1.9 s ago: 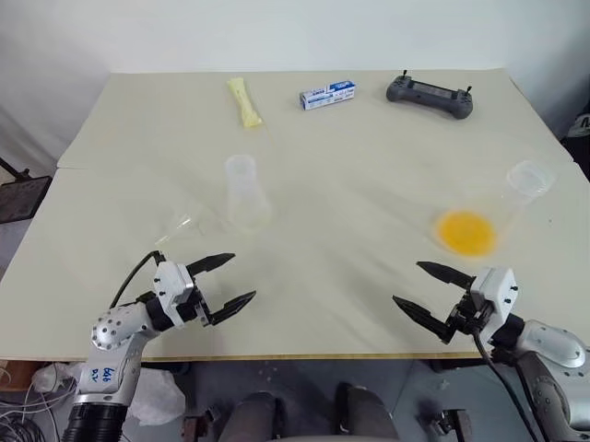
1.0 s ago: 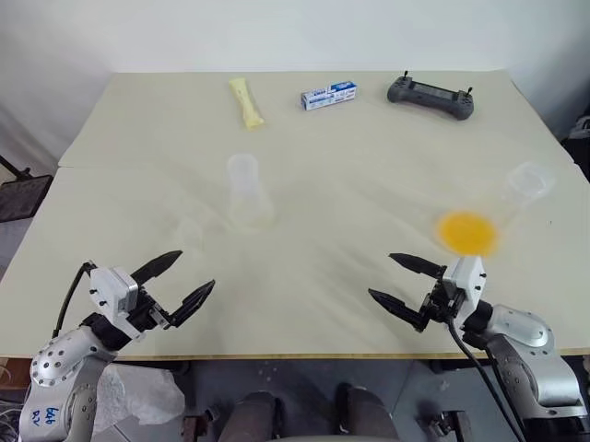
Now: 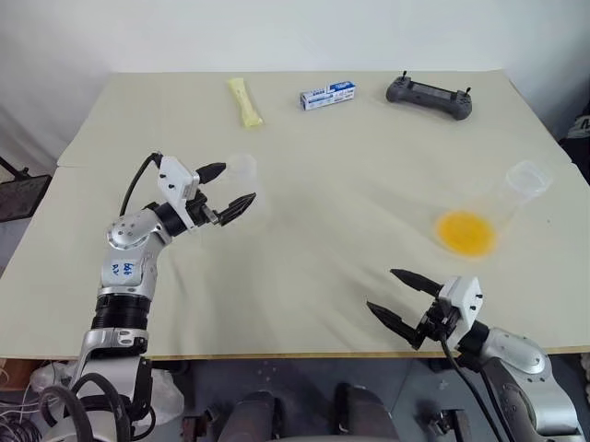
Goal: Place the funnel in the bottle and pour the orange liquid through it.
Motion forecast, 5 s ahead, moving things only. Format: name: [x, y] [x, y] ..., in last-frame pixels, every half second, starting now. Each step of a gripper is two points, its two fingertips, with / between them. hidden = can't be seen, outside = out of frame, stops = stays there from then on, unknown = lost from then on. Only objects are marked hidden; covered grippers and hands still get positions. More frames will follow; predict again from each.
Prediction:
small translucent conical flask: [247, 196] [247, 196] [256, 193] [300, 203] [317, 220] stops
clear plastic funnel: [184, 227] [184, 227] [184, 227] [184, 227] [184, 227] [184, 227] [184, 227] [184, 227] [204, 224] [187, 236] [163, 236]
left gripper: [227, 165]/[256, 193] [237, 157]/[266, 185] [252, 156]/[273, 177] [308, 170]/[321, 196] [329, 187]/[340, 217] [331, 187]/[346, 227] [322, 183]/[340, 221] [294, 183]/[309, 219] [232, 197]/[251, 232] [135, 237]/[171, 261] [130, 235]/[173, 247]
right gripper: [390, 271]/[367, 302] [393, 272]/[368, 303] [395, 270]/[370, 300] [405, 262]/[379, 294] [412, 251]/[384, 285] [416, 243]/[387, 278] [415, 239]/[386, 275] [413, 239]/[385, 276] [406, 239]/[384, 277] [399, 241]/[383, 282] [393, 244]/[380, 284]

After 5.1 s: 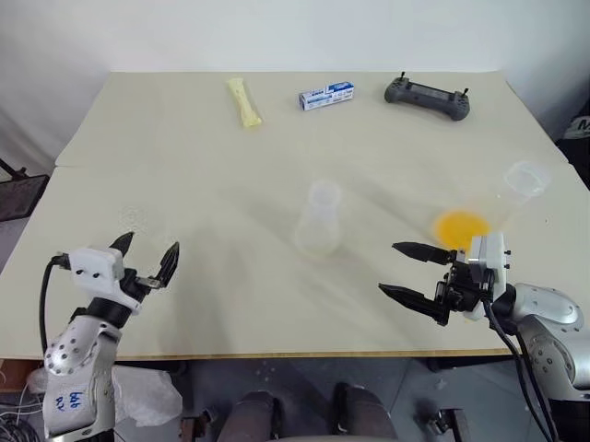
clear plastic funnel: [159, 235] [163, 232] [170, 229] [177, 224] [203, 193] [257, 182] [275, 178] [285, 174] [303, 179] [314, 179] [307, 178]
left gripper: [134, 232]/[178, 242] [146, 235]/[176, 240] [156, 237]/[170, 239] [167, 233]/[171, 233] [191, 197]/[194, 199] [241, 186]/[242, 189] [254, 179]/[255, 183] [264, 173]/[265, 176] [282, 169]/[283, 172] [294, 177]/[295, 180] [286, 177]/[287, 180]
right gripper: [392, 245]/[379, 285] [392, 246]/[379, 285] [392, 245]/[379, 285] [393, 246]/[379, 285] [396, 246]/[380, 284] [405, 247]/[384, 284] [407, 238]/[384, 276] [405, 226]/[382, 265] [403, 227]/[381, 267] [405, 230]/[381, 269] [403, 233]/[379, 270]

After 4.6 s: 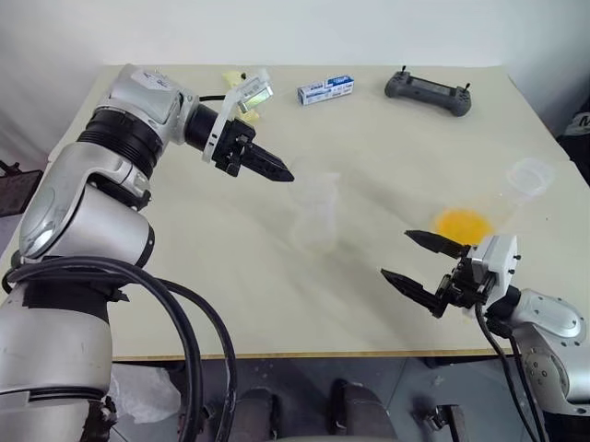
clear plastic funnel: [314, 178] [306, 178] [297, 179] [293, 184] [303, 185] [314, 184] [321, 182] [322, 212] [337, 292] [364, 266] [345, 240]
left gripper: [293, 178]/[294, 180] [284, 177]/[285, 180] [275, 177]/[276, 180] [273, 181]/[273, 184] [283, 181]/[284, 185] [296, 179]/[296, 182] [307, 173]/[307, 177] [318, 167]/[321, 173] [309, 146]/[313, 154] [239, 136]/[247, 156] [187, 175]/[200, 209]
right gripper: [405, 232]/[381, 270] [402, 233]/[378, 271] [400, 234]/[376, 271] [399, 233]/[375, 271] [399, 236]/[374, 272] [401, 239]/[376, 275] [401, 239]/[376, 275] [401, 239]/[376, 274] [406, 238]/[379, 273] [423, 239]/[395, 274] [433, 239]/[406, 274]

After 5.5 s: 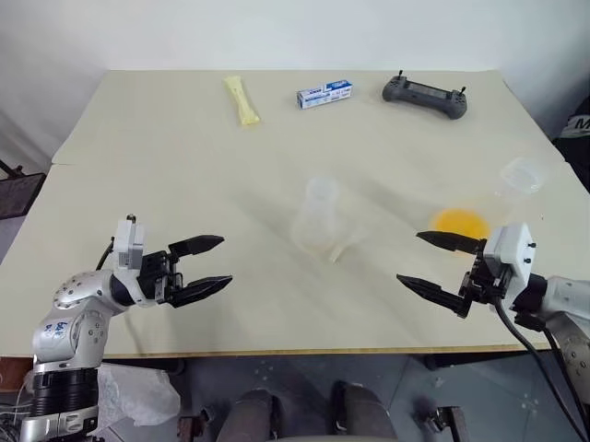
small translucent conical flask: [317, 218] [317, 218] [310, 219] [308, 219] [303, 213] [303, 208] [305, 207] [304, 207] [304, 207] stops
clear plastic funnel: [346, 239] [347, 239] [340, 239] [336, 237] [343, 241] [363, 218] [368, 158] [341, 137] [319, 154] [308, 164] [304, 171]
large clear plastic carafe: [487, 207] [487, 207] [479, 204] [477, 203] [476, 203] [478, 203] [482, 204] [481, 204] [481, 204] [478, 203] [476, 202]
left gripper: [224, 239]/[232, 277] [229, 238]/[233, 282] [227, 236]/[232, 281] [225, 239]/[230, 285] [228, 237]/[230, 283] [233, 226]/[234, 268] [239, 210]/[242, 248] [248, 203]/[251, 240] stops
right gripper: [416, 235]/[396, 275] [395, 215]/[383, 250] [364, 210]/[360, 243] [351, 224]/[349, 240] [359, 238]/[358, 243] [378, 222]/[377, 226] [381, 166]/[379, 170] [358, 144]/[356, 150] [339, 161]/[337, 167] [326, 162]/[329, 176] [318, 143]/[329, 182]

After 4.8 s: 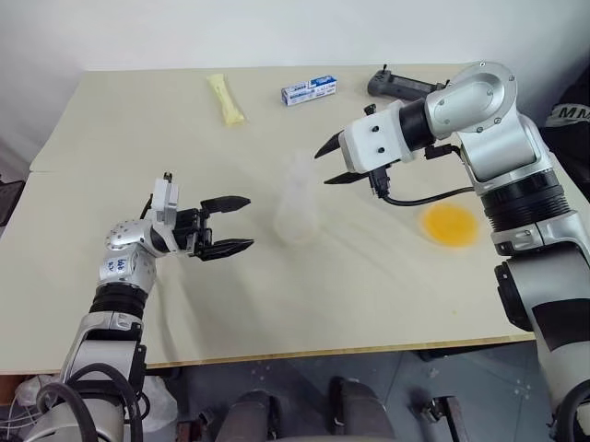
clear plastic funnel: [303, 171] [305, 171] [308, 171] [312, 170] [313, 170] [315, 169] [315, 169] [315, 169] [311, 170] stops
large clear plastic carafe: [475, 202] [477, 203] [480, 204] [484, 205] [486, 206] [489, 207] [489, 207] [492, 203] [436, 148] [402, 115] [386, 107]
left gripper: [251, 201]/[254, 241] [251, 200]/[254, 240] [250, 203]/[253, 244] [250, 205]/[252, 248] [239, 205]/[241, 248] [223, 203]/[227, 247] [223, 211]/[226, 255] [223, 209]/[227, 253] [238, 197]/[241, 236] [243, 188]/[246, 227] [239, 180]/[243, 220]
right gripper: [314, 157]/[324, 182] [324, 121]/[336, 182] [404, 193]/[385, 233] [485, 265]/[433, 283] [525, 234]/[472, 244] [545, 203]/[494, 210] [536, 183]/[486, 188] [520, 171]/[486, 176] [436, 122]/[404, 140] [374, 87]/[355, 133] [347, 96]/[342, 144]

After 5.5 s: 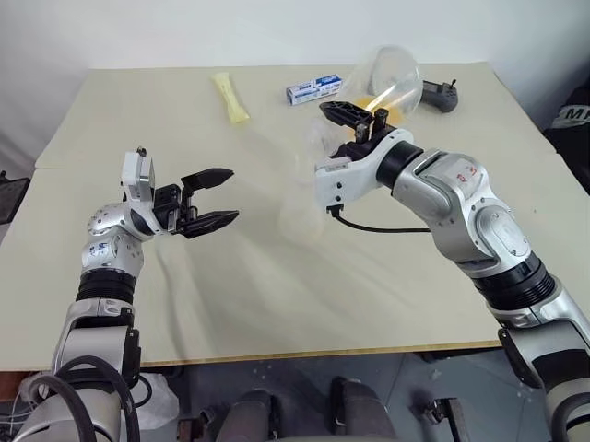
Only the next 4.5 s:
large clear plastic carafe: [370, 99] [364, 103] [362, 100] [359, 97] [356, 91] [354, 89] [351, 86] [350, 85] [374, 105] [418, 158]
left gripper: [234, 172]/[239, 213] [234, 172]/[239, 213] [234, 172]/[239, 213] [236, 173]/[240, 213] [236, 173]/[241, 213] [235, 174]/[240, 213] [235, 170]/[240, 210] [238, 173]/[244, 212] [247, 173]/[253, 208] [240, 168]/[244, 205]
right gripper: [320, 106]/[330, 155] [316, 114]/[328, 160] [315, 114]/[327, 159] [311, 113]/[325, 158] [306, 113]/[323, 155] [306, 115]/[324, 156] [304, 115]/[324, 155] [303, 115]/[324, 155] [338, 97]/[334, 144] [427, 121]/[399, 140]

